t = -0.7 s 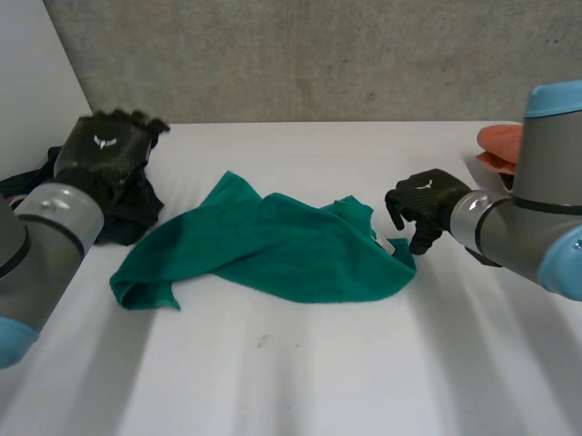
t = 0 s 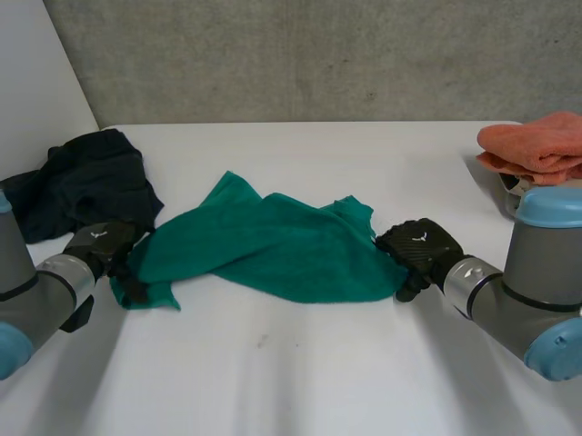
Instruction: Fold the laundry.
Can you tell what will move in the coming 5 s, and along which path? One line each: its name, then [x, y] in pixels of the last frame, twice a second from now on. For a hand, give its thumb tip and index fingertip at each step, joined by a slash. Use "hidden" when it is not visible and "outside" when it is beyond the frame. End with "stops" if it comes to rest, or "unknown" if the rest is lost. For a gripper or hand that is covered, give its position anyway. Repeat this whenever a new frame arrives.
green towel: [268, 245] [294, 225] [296, 229] [277, 251] [275, 247] [287, 252] [307, 265] [296, 264] [285, 264] [300, 249] [314, 175]
left robot hand: [143, 298]/[149, 233] [153, 247]/[157, 201] [166, 227]/[169, 197] [176, 241]/[178, 219] [172, 238]/[173, 215] [187, 249]/[188, 224] [202, 269]/[201, 239] [179, 276]/[171, 236] [155, 283]/[140, 233] [158, 282]/[148, 246] [166, 272]/[168, 258]
right robot hand: [402, 296]/[378, 245] [433, 180]/[418, 148] [420, 126]/[409, 81] [378, 211]/[362, 140] [399, 270]/[378, 225] [406, 205]/[392, 184] [385, 193]/[369, 177] [376, 209]/[359, 193] [366, 225]/[349, 208] [366, 189]/[349, 162] [380, 159]/[366, 123]

